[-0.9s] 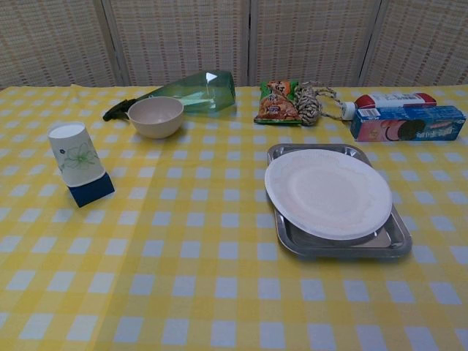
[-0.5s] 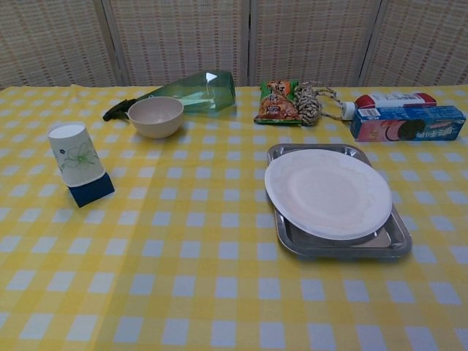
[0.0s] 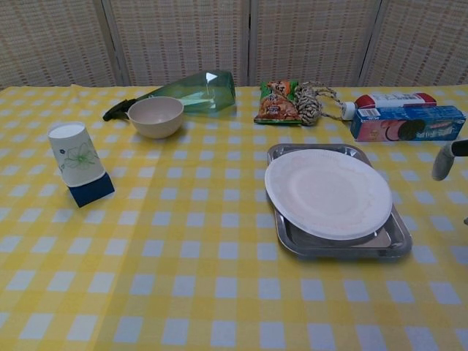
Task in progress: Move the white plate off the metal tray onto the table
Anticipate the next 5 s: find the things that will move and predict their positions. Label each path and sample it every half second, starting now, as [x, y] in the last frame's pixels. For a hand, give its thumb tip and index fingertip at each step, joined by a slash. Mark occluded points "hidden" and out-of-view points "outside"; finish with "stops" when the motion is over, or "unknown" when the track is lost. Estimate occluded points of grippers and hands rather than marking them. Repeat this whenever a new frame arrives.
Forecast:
white paper plate: [328, 194] [328, 194] [328, 194] [326, 192] [323, 189] [314, 176] [313, 170] [310, 159] [272, 149] [216, 167] [197, 192]
silver robot hand: [465, 221]/[437, 178] [406, 231]/[380, 192] [385, 235]/[359, 197] [375, 234]/[351, 200] [368, 229]/[343, 194] [355, 210]/[334, 186] [349, 195]/[342, 185] [346, 167]/[343, 160] [308, 153]/[306, 145] [247, 167]/[245, 160] [234, 204]/[185, 139]

